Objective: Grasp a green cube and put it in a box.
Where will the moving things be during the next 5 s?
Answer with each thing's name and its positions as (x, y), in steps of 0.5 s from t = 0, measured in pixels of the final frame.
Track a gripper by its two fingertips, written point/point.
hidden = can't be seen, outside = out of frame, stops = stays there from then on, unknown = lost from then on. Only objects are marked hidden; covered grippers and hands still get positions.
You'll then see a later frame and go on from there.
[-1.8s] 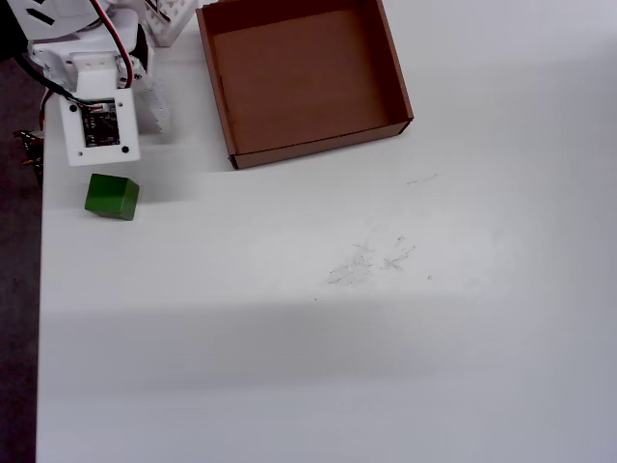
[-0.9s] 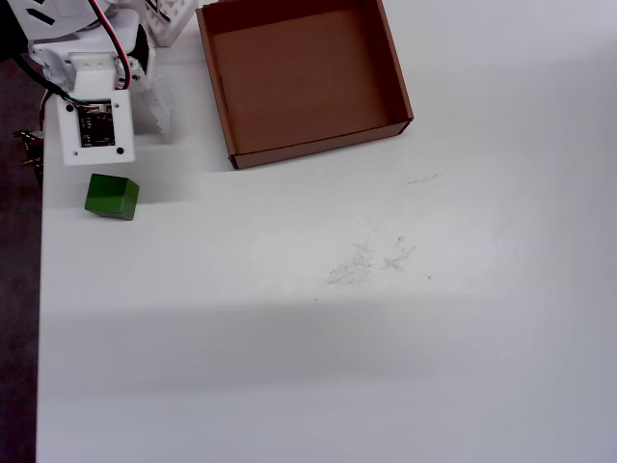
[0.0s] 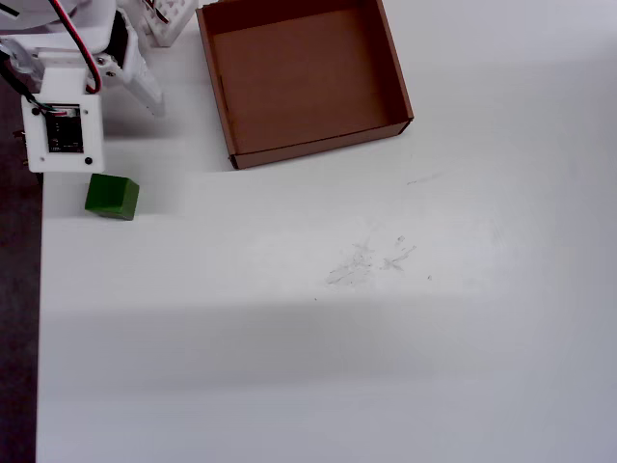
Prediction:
green cube: (112, 197) (112, 197) (112, 197) (112, 197) (111, 198) (111, 202) (112, 186) (143, 167) hidden hidden hidden
white robot gripper: (160, 116)/(81, 125) (129, 164)/(40, 168) (136, 205)/(54, 203) (140, 203)/(67, 201) (142, 204)/(79, 202) (134, 213)/(86, 208) (136, 199)/(87, 196) (171, 177)/(116, 181) (266, 87)/(214, 106) (293, 66)/(246, 88) (298, 68)/(259, 87)

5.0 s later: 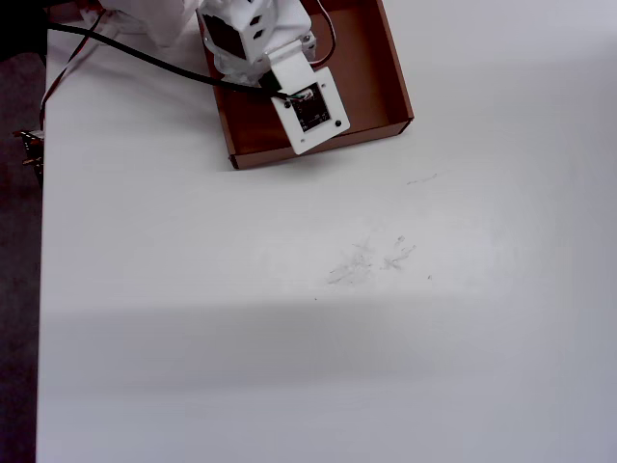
white robot gripper: (298, 68)/(259, 87) (264, 84)/(224, 102) (230, 101)/(189, 116) (196, 118)/(154, 131) (184, 121)/(143, 133) (172, 125)/(132, 135) (174, 128)/(125, 135) stops

